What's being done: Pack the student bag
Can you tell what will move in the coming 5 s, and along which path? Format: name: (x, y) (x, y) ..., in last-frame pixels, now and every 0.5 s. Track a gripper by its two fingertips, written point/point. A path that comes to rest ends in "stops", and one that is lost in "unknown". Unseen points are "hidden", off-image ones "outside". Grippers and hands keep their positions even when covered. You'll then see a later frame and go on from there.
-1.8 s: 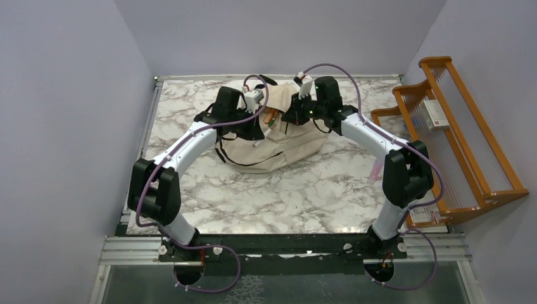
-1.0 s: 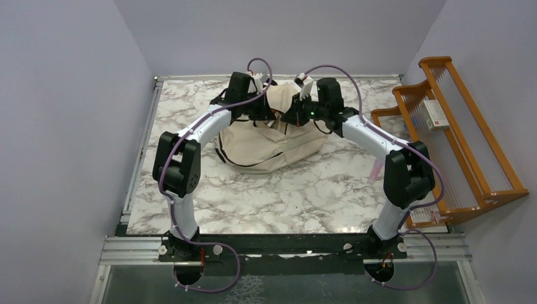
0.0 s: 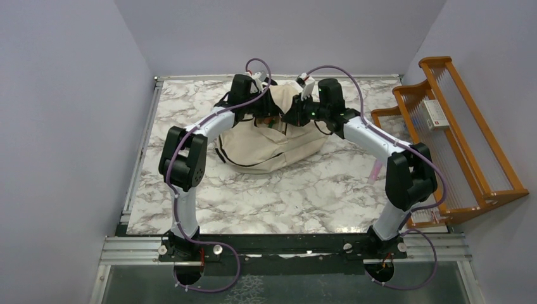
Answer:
pink highlighter: (375, 170) (375, 170) (375, 170) (375, 170) (375, 170) (375, 170) (372, 170) (366, 166) (353, 149) (344, 128) (327, 116)
robot's left gripper: (275, 114)/(281, 113) (277, 114)/(282, 114) (277, 117)/(282, 117) (277, 118)/(282, 117) (277, 118)/(282, 117) (277, 118)/(282, 117) (277, 118)/(282, 118) (277, 118)/(282, 118) (275, 120)/(281, 120) (269, 122)/(277, 122) (256, 120)/(264, 121)
robot's right gripper: (281, 119)/(283, 118) (299, 115)/(304, 114) (340, 131)/(353, 136) (365, 152)/(378, 161) (372, 160)/(383, 169) (372, 162)/(381, 170) (373, 167)/(378, 171) (366, 165)/(370, 168) (347, 148)/(352, 149) (343, 121)/(347, 122) (319, 118)/(322, 118)

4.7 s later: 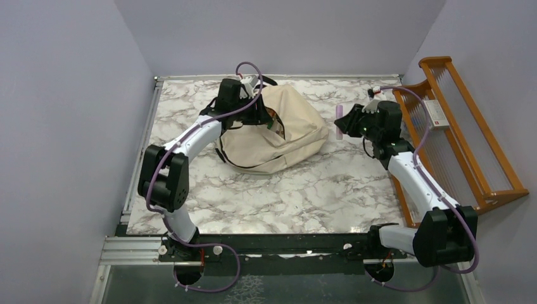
pink highlighter: (339, 122) (319, 112) (298, 102) (288, 97) (285, 96) (274, 95) (239, 96) (238, 110) (243, 112) (249, 117) (257, 120)
robot's left gripper: (264, 119)/(271, 119) (260, 112)/(268, 113) (280, 115)/(288, 118) (284, 114)/(291, 116) (288, 113)/(289, 113) (278, 107)/(279, 108) (240, 112)/(241, 112) (243, 124)/(244, 124) (246, 126)/(247, 126) (251, 132)/(252, 131) (259, 131)/(259, 131)
robot's right gripper: (337, 121)/(341, 122) (307, 114)/(310, 115) (290, 101)/(293, 102) (286, 100)/(289, 101) (286, 100)/(288, 101) (286, 102)/(292, 103) (271, 103)/(280, 99) (264, 123)/(273, 117) (271, 122)/(279, 116) (277, 119)/(277, 119) (275, 111)/(275, 111)

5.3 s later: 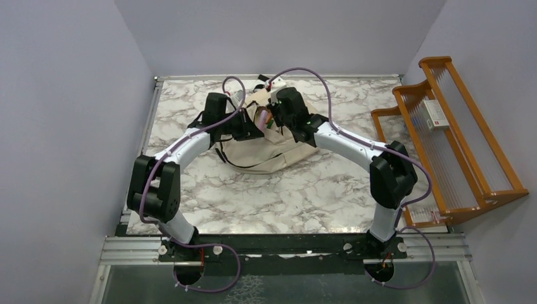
beige canvas backpack: (268, 134) (268, 134) (268, 134) (268, 134) (268, 134) (279, 137) (285, 140) stops
white marker pen: hidden hidden hidden hidden (274, 124) (287, 124) hidden hidden hidden hidden hidden
pink highlighter: (262, 121) (271, 123) hidden hidden (278, 126) (291, 124) hidden hidden hidden hidden hidden
robot's left gripper: (263, 135)/(263, 135) (270, 132)/(271, 132) (275, 122)/(276, 122) (273, 121)/(279, 119) (259, 120)/(265, 120) (236, 115)/(243, 114) (237, 116)/(243, 114) (238, 118)/(244, 116) (239, 118)/(244, 117) (239, 130)/(245, 128) (239, 130)/(245, 129)
robot's right gripper: (276, 111)/(276, 111) (275, 112)/(275, 112) (273, 115)/(273, 115) (273, 117)/(273, 117) (278, 118)/(278, 118) (302, 109)/(302, 109) (294, 121)/(294, 121) (293, 140)/(298, 136) (286, 119)/(289, 117) (277, 120)/(277, 120) (276, 124)/(278, 122)

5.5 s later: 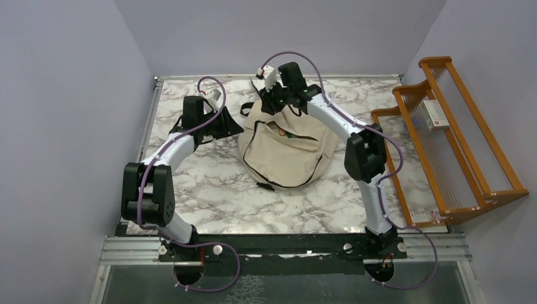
robot's left gripper: (238, 131)/(243, 130) (236, 133)/(242, 131) (236, 133)/(241, 132) (236, 135)/(241, 133) (236, 135)/(241, 133) (238, 126)/(247, 125) (256, 113)/(265, 123) (264, 120)/(270, 129) (269, 124)/(269, 124) (265, 127)/(265, 127) (264, 128)/(264, 128)
robot's right gripper: (261, 111)/(266, 106) (249, 124)/(253, 116) (256, 122)/(260, 115) (259, 123)/(260, 121) (258, 117)/(258, 117) (267, 114)/(267, 114) (265, 114)/(265, 114) (266, 114)/(266, 114) (268, 114)/(268, 114) (270, 121)/(270, 121) (272, 124)/(272, 124)

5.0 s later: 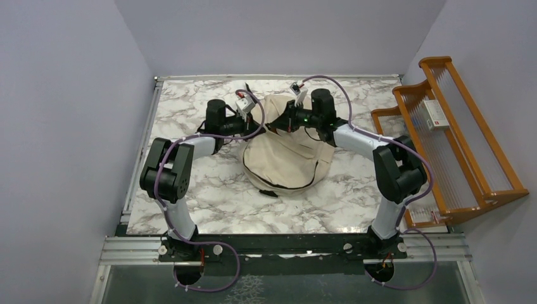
robot's left gripper: (264, 128)/(264, 128) (262, 130)/(262, 130) (256, 127)/(257, 128) (245, 125)/(257, 132) (248, 123)/(258, 118) (256, 123)/(266, 118) (261, 121)/(261, 121) stops

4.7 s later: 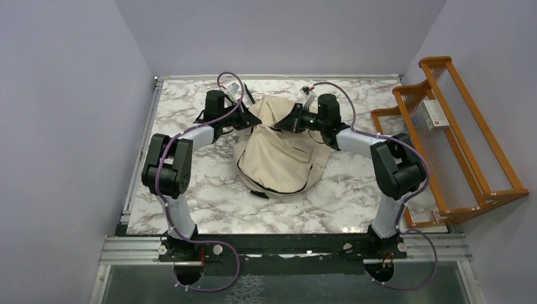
beige canvas backpack: (281, 147) (281, 147) (281, 147) (281, 147) (281, 147) (281, 147) (280, 147) (276, 144) (268, 139) stops
robot's left gripper: (262, 121)/(262, 121) (262, 121)/(262, 121) (262, 121)/(262, 121) (262, 121)/(262, 121) (262, 121)/(262, 121) (261, 122)/(261, 122) (258, 120)/(258, 120) (254, 118)/(254, 118) (245, 111)/(245, 111) stops
robot's right gripper: (276, 125)/(276, 125) (276, 125)/(276, 125) (276, 125)/(279, 125) (276, 126)/(279, 127) (276, 131)/(277, 132) (277, 133)/(277, 133) (279, 133)/(279, 133) (283, 140)/(283, 140) (295, 148)/(295, 148) (300, 151)/(300, 151) (302, 152)/(305, 151)

